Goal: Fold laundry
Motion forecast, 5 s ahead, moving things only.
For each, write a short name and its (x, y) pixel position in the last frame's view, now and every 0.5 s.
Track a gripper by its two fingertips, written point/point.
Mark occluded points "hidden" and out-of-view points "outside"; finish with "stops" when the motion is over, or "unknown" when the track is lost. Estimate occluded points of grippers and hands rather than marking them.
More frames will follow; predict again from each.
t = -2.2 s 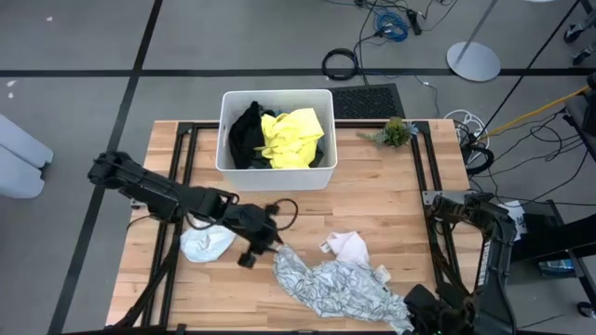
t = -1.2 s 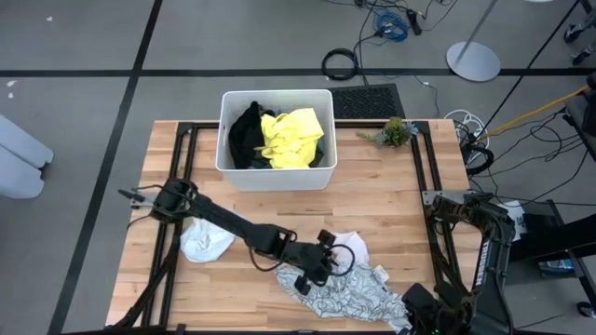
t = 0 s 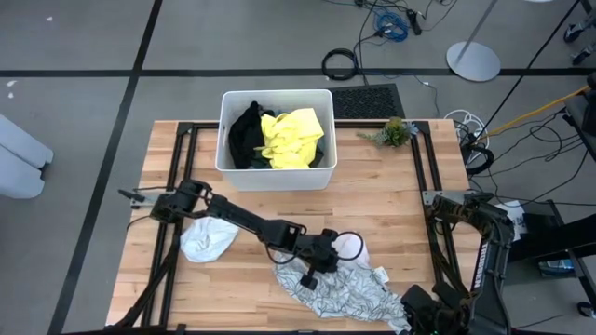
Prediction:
gray leaf-patterned garment: (341, 289) (337, 287) (297, 245) (284, 177) (286, 215) (289, 254) (289, 242) stops
pale pink garment with tag: (348, 258) (348, 258) (348, 261) (348, 264) (348, 268) (347, 272) stops
robot's left gripper: (337, 269)/(337, 269) (329, 262)/(329, 262) (225, 167)/(225, 167) (197, 119)/(197, 119) (208, 155)/(208, 155) (212, 213)/(212, 213) (238, 192)/(238, 192) (247, 185)/(247, 185) (253, 182)/(254, 187) (260, 210)/(258, 217) (297, 281)/(295, 288)
robot's right gripper: (408, 315)/(408, 315) (389, 304)/(389, 304) (382, 256)/(382, 256) (376, 146)/(376, 146) (348, 234)/(348, 234) (333, 321)/(333, 321) (341, 258)/(341, 258) (365, 229)/(365, 229) (364, 232)/(364, 232) (361, 234)/(361, 234) (359, 235)/(359, 235)

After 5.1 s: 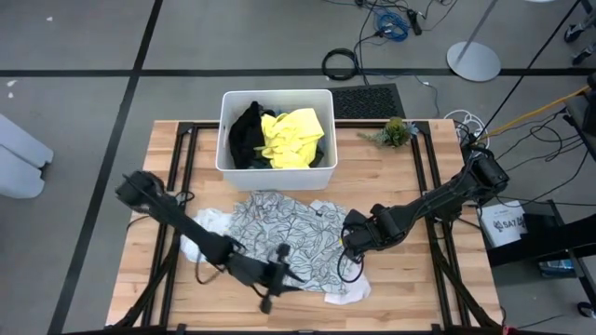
gray leaf-patterned garment: (289, 240) (289, 240) (289, 240) (289, 240) (284, 242) (275, 242) (267, 242) (263, 242) (264, 242) (265, 242) (270, 237)
pale pink garment with tag: (346, 275) (346, 275) (346, 276) (346, 276) (346, 290) (340, 302) (334, 312) stops
robot's left gripper: (304, 284)/(302, 291) (322, 293)/(320, 299) (321, 284)/(319, 290) (320, 288)/(320, 290) (321, 292)/(321, 292) (280, 248)/(280, 248) (240, 220)/(240, 220) (243, 247)/(244, 250) (235, 270)/(234, 276) (255, 228)/(255, 235) (244, 210)/(244, 218)
robot's right gripper: (358, 235)/(358, 235) (354, 237)/(354, 237) (353, 238)/(353, 238) (351, 238)/(351, 238) (348, 236)/(348, 236) (321, 224)/(321, 224) (296, 224)/(296, 224) (286, 232)/(286, 231) (275, 246)/(278, 234) (273, 244)/(276, 230) (287, 240)/(291, 227)

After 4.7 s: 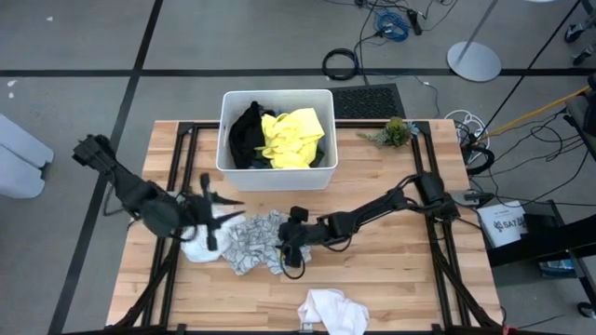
gray leaf-patterned garment: (265, 242) (273, 234) (276, 233) (275, 234) (275, 234) (275, 234) (276, 235) stops
robot's left gripper: (246, 204)/(247, 212) (245, 210)/(246, 218) (245, 210)/(246, 218) (249, 214)/(250, 222) (246, 193)/(248, 200) (257, 234)/(256, 242) (267, 233)/(265, 240) (266, 236)/(265, 243) (275, 232)/(274, 238) (281, 226)/(280, 235) (287, 228)/(284, 242)
robot's right gripper: (276, 246)/(278, 232) (294, 240)/(299, 228) (297, 243)/(303, 232) (296, 243)/(301, 231) (294, 244)/(299, 231) (292, 244)/(297, 231) (291, 244)/(295, 231) (289, 240)/(295, 224) (311, 234)/(318, 217) (316, 231)/(325, 213) (317, 230)/(326, 213)

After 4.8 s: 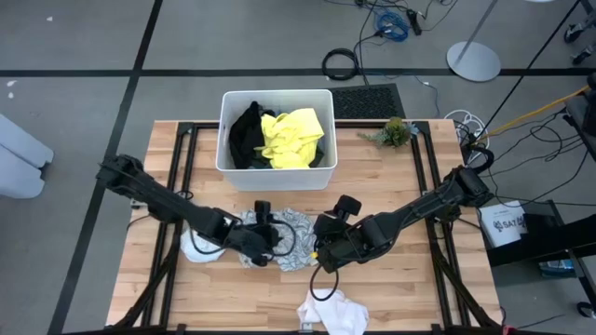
gray leaf-patterned garment: (278, 238) (280, 238) (282, 239) (282, 242) (279, 241) (275, 198) (264, 124) (264, 130) (271, 134) stops
robot's left gripper: (285, 222)/(283, 236) (289, 229)/(287, 242) (289, 237)/(287, 249) (289, 245)/(288, 247) (284, 236)/(283, 239) (270, 198)/(270, 201) (257, 110)/(258, 112) (268, 120)/(269, 122) (285, 124)/(286, 126) (285, 125)/(285, 129) (271, 103)/(274, 113)
robot's right gripper: (317, 231)/(325, 213) (318, 232)/(326, 214) (319, 231)/(328, 213) (338, 223)/(350, 207) (345, 225)/(356, 209) (341, 222)/(353, 207) (330, 217)/(342, 202) (332, 231)/(342, 214) (337, 238)/(346, 220) (340, 235)/(348, 218) (338, 229)/(347, 212)

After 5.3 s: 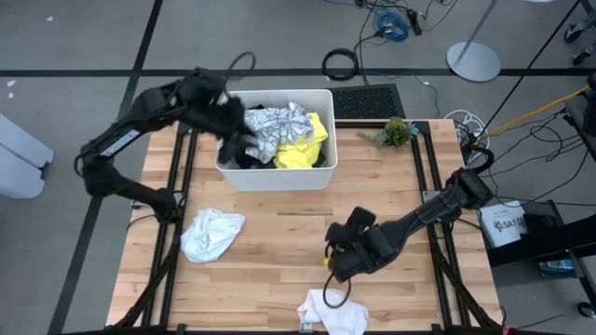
pale pink garment with tag: (334, 312) (334, 312) (330, 297) (326, 281) (320, 248) (320, 243) (321, 243) (322, 244) (317, 251) (309, 265) (307, 270)
robot's left gripper: (261, 136)/(260, 146) (235, 211)/(227, 220) (246, 233)/(236, 242) (266, 237)/(259, 247) (264, 239)/(257, 249) (264, 239)/(257, 249) (264, 239)/(257, 249) (264, 239)/(257, 249) (264, 239)/(257, 249) (265, 248)/(258, 257) (279, 255)/(273, 263)
robot's right gripper: (335, 244)/(344, 226) (322, 291)/(327, 271) (330, 306)/(334, 287) (328, 276)/(328, 275) (317, 239)/(318, 237) (314, 238)/(318, 225) (320, 281)/(322, 266) (324, 274)/(325, 263) (325, 270)/(325, 270) (313, 269)/(313, 269) (335, 261)/(335, 261)

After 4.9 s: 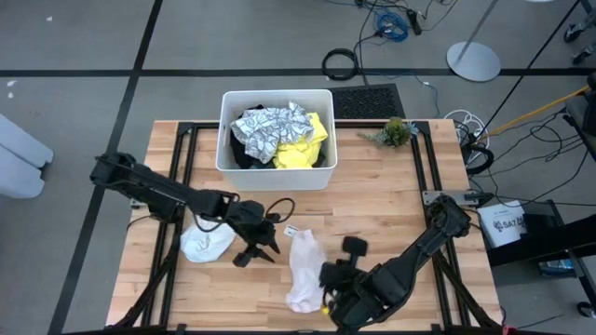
pale pink garment with tag: (306, 273) (311, 262) (269, 282) (271, 270) (274, 259) (321, 288) (324, 291) (323, 289) stops
robot's left gripper: (279, 255)/(273, 263) (277, 258)/(269, 266) (222, 237)/(212, 247) (199, 232)/(189, 242) (210, 236)/(199, 246) (225, 241)/(215, 251) (240, 248)/(230, 257) (255, 236)/(248, 245) (269, 257)/(263, 266) (286, 288)/(280, 296) (298, 289)/(291, 298)
robot's right gripper: (326, 269)/(326, 269) (314, 259)/(314, 259) (286, 261)/(286, 261) (268, 231)/(268, 231) (300, 253)/(300, 253) (320, 271)/(320, 271) (298, 282)/(298, 281) (292, 295)/(295, 284) (310, 306)/(312, 292) stops

